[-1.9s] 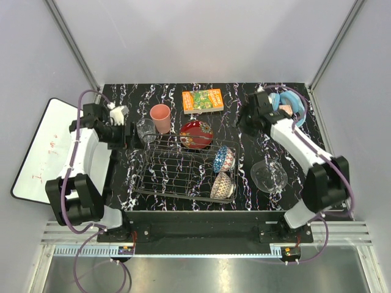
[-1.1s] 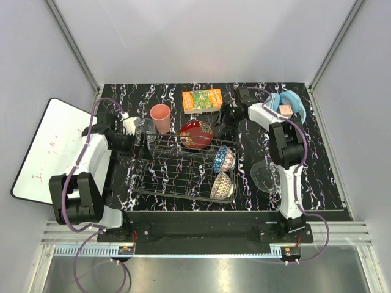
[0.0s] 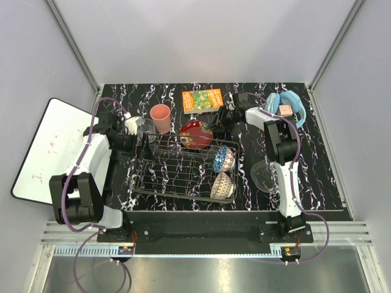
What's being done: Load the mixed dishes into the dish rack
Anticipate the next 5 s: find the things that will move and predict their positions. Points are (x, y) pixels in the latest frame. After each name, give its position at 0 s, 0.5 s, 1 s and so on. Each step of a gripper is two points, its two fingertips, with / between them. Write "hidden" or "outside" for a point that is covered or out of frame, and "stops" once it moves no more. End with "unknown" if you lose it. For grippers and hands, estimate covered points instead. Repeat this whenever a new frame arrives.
red floral plate: (196, 135) (195, 133) (195, 132) (206, 114) (210, 109) (206, 131) hidden hidden hidden hidden (203, 152)
right gripper: (208, 127)/(213, 133) (208, 128)/(212, 132) (209, 129)/(212, 131) (220, 109)/(222, 112) (223, 102)/(225, 105) (214, 126)/(216, 129) (209, 149)/(211, 152) (208, 152)/(209, 155) (205, 153)/(207, 157) (203, 153)/(205, 157) (203, 151)/(205, 157)

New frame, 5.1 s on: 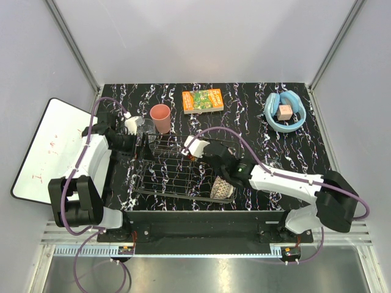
clear glass plate: (269, 176) (269, 176) (269, 176) (269, 176) (269, 176) (267, 173) (267, 155) (268, 137) (265, 122) (208, 146) (201, 160)
right gripper: (203, 150)/(205, 157) (234, 138)/(238, 150) (252, 159)/(257, 172) (263, 176)/(270, 186) (265, 176)/(269, 185) (266, 177)/(269, 182) (270, 163)/(273, 166) (273, 148)/(276, 151) (274, 135)/(277, 137) (219, 151)/(220, 154) (210, 160)/(212, 164)

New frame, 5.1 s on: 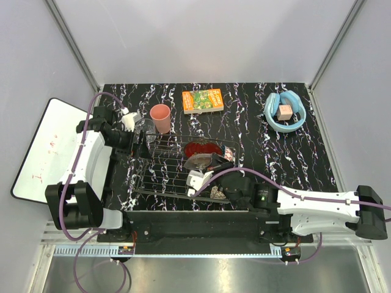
red floral plate: (203, 152) (203, 152) (203, 152) (203, 152) (203, 152) (208, 152) (216, 153) (219, 153) stops
clear glass plate: (201, 162) (200, 166) (199, 171) (199, 172) (200, 173) (205, 173) (214, 175) (218, 175) stops
wire dish rack: (188, 168) (188, 168) (188, 168) (188, 168) (188, 168) (192, 168) (201, 170) (205, 170) stops
blue and red patterned bowl: (224, 159) (224, 159) (224, 159) (224, 159) (224, 159) (229, 159) (238, 159) (241, 159) stops
beige patterned bowl: (222, 186) hidden hidden hidden (222, 186) (228, 186) (238, 187) (242, 187) stops
left gripper: (152, 159)/(152, 156) (152, 159)/(152, 156) (151, 160)/(151, 157) (150, 161)/(150, 158) (150, 165)/(151, 163) (155, 171)/(156, 169) (162, 173)/(163, 171) (149, 143)/(151, 138) (147, 132)/(155, 120) (152, 136)/(163, 118) (151, 136)/(160, 124)
right gripper: (210, 162)/(212, 165) (208, 164)/(210, 167) (207, 169)/(209, 173) (206, 170)/(209, 176) (226, 141)/(231, 152) (240, 130)/(244, 142) (240, 130)/(243, 143) (236, 127)/(239, 141) stops

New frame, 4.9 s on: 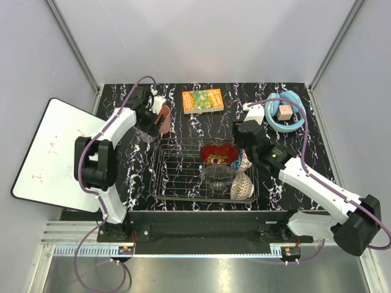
clear drinking glass: (146, 130) (142, 131) (134, 103) (158, 121) (173, 133) (173, 133) (174, 133) (174, 134) (175, 135) (176, 136) (181, 134)
left gripper: (152, 137)/(163, 122) (147, 134)/(150, 130) (135, 110)/(137, 105) (154, 122)/(156, 118) (167, 131)/(168, 127) (168, 130)/(168, 127) (168, 130)/(169, 127) (169, 131)/(170, 128) (169, 132)/(170, 129) (170, 134)/(170, 130) (162, 131)/(160, 127)
right gripper: (233, 128)/(236, 142) (236, 130)/(239, 144) (226, 128)/(227, 142) (206, 132)/(210, 135) (192, 134)/(197, 130) (186, 131)/(191, 127) (178, 134)/(183, 128) (175, 138)/(180, 131) (177, 137)/(181, 132) (179, 137)/(183, 133) (181, 135)/(185, 129)

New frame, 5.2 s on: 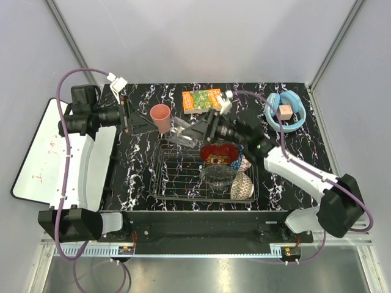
clear drinking glass: (183, 132) (182, 151) (183, 156) (184, 161) stops
pink plastic cup: (161, 118) (161, 118) (161, 118) (161, 118) (161, 118) (161, 118) (161, 118) (161, 118) (161, 118) (158, 119) (159, 99)
left gripper: (158, 129)/(156, 125) (153, 133)/(151, 129) (138, 130)/(136, 126) (135, 131)/(132, 128) (134, 133)/(132, 130) (134, 134)/(132, 131) (160, 124)/(160, 118) (164, 121)/(170, 110) (164, 121)/(169, 115) (162, 121)/(164, 118) (154, 100)/(153, 95)
right gripper: (181, 133)/(186, 128) (175, 152)/(188, 149) (176, 158)/(189, 153) (177, 163)/(190, 157) (174, 166)/(192, 157) (174, 163)/(192, 155) (178, 129)/(189, 130) (219, 135)/(230, 137) (221, 139)/(232, 141) (220, 140)/(231, 142) (209, 124)/(220, 136)

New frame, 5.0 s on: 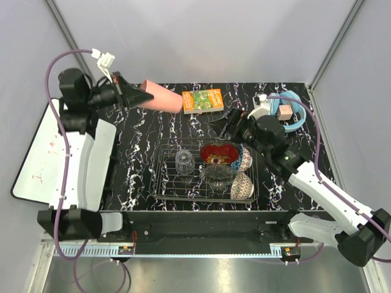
pink plastic cup: (159, 98) (172, 118) (172, 120) (175, 121) (176, 123) (181, 129) (174, 165) (175, 170) (187, 178) (186, 183) (185, 185)
left gripper: (153, 99)/(152, 95) (162, 113)/(161, 109) (163, 115)/(161, 111) (166, 115)/(164, 112) (167, 117)/(165, 114) (162, 124)/(161, 120) (144, 126)/(144, 122) (145, 134)/(144, 128) (145, 138)/(144, 133) stops
right gripper: (209, 124)/(219, 136) (201, 123)/(208, 120) (193, 124)/(199, 120) (187, 126)/(193, 121) (182, 131)/(188, 124) (183, 138)/(189, 129) (178, 174)/(182, 159) (180, 181)/(184, 170) (183, 187)/(194, 175) (180, 191)/(193, 178) (178, 193)/(192, 180)

